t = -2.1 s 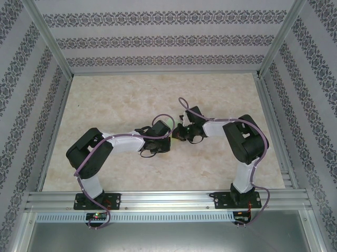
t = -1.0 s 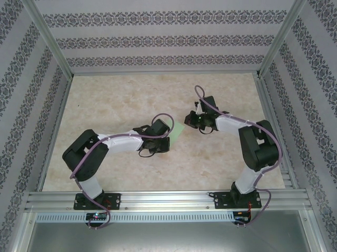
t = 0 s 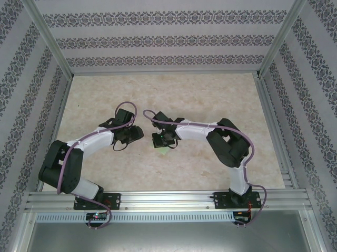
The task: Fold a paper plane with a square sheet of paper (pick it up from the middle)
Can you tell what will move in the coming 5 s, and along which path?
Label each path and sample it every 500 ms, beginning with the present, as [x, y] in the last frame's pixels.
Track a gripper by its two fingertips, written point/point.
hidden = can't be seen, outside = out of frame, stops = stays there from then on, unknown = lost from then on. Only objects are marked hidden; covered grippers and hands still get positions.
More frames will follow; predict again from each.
robot's left gripper: [135, 138]/[141, 136] [137, 141]/[145, 137] [150, 148]/[159, 145] [154, 152]/[162, 148] [155, 151]/[164, 148] [155, 152]/[164, 149] [159, 151]/[167, 148] [164, 146]/[171, 143] [167, 142]/[173, 139] stops
robot's right gripper: [156, 146]/[157, 146] [168, 146]/[173, 145] [169, 143]/[171, 143] [171, 144]/[174, 145] [171, 144]/[173, 145] [171, 143]/[173, 145] stops

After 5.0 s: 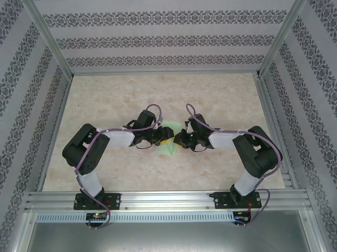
robot's left gripper: [168, 140]/[174, 137] [168, 141]/[173, 137] [168, 141]/[173, 138] [169, 140]/[173, 137] [172, 139]/[176, 137] [172, 143]/[175, 141] [172, 144]/[175, 142] [172, 145]/[174, 144] stops

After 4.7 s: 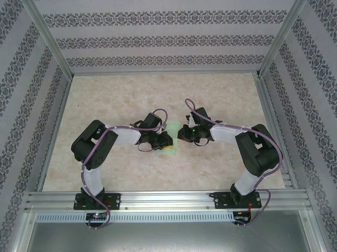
robot's left gripper: [171, 146]/[172, 145] [171, 146]/[172, 146] [170, 146]/[172, 145] [169, 138]/[170, 138] [166, 141]/[168, 141] [162, 139]/[164, 138] [163, 136]/[166, 136] [157, 135]/[160, 134] [159, 134]/[161, 133] [165, 139]/[166, 138] [162, 136]/[163, 135]

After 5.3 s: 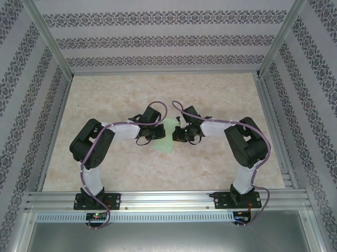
robot's right gripper: [173, 140]/[173, 140] [169, 149]/[169, 149] [167, 149]/[167, 149] [169, 151]/[169, 151] [166, 149]/[166, 149] [166, 150]/[167, 150] [170, 152]/[170, 152] stops

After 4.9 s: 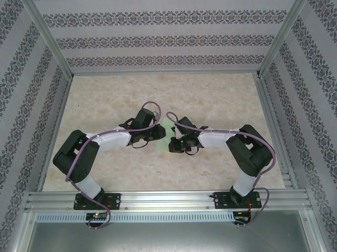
robot's left gripper: [162, 134]/[165, 134] [168, 143]/[168, 143] [168, 143]/[168, 143] [164, 139]/[164, 139] [155, 129]/[155, 129] [167, 135]/[167, 135] [166, 139]/[166, 139] [166, 139]/[167, 139] [161, 133]/[166, 131] [161, 139]/[166, 136] [164, 140]/[169, 137]
robot's right gripper: [170, 150]/[170, 150] [170, 151]/[170, 151] [171, 151]/[171, 151] [171, 151]/[171, 151] [171, 151]/[171, 151] [170, 151]/[171, 151] [172, 152]/[172, 152] [177, 155]/[178, 155] [176, 135]/[181, 137] [175, 137]/[176, 137] [177, 136]/[177, 136]

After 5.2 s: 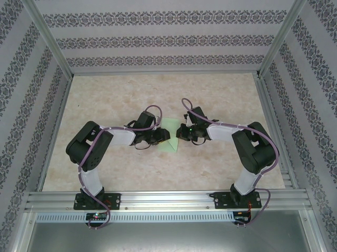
light green paper sheet: [170, 135] [169, 133] [160, 124] [151, 116] [156, 121] [156, 121] hidden [165, 130] [165, 132] [164, 135] [168, 137]
robot's left gripper: [166, 140]/[170, 138] [169, 136]/[170, 135] [161, 121]/[161, 121] [146, 115]/[146, 115] [158, 127]/[158, 127] [162, 136]/[163, 137] [165, 138]/[173, 142] [152, 126]/[166, 128] [120, 137]/[136, 129] [119, 137]/[134, 129] [123, 137]/[139, 129]
robot's right gripper: [177, 136]/[177, 136] [182, 129]/[190, 132] [195, 121]/[210, 126] [206, 123]/[222, 131] [212, 125]/[228, 135] [214, 126]/[229, 135] [213, 126]/[228, 136] [199, 124]/[212, 130] [153, 127]/[160, 127] [149, 138]/[156, 138] [157, 146]/[163, 145]

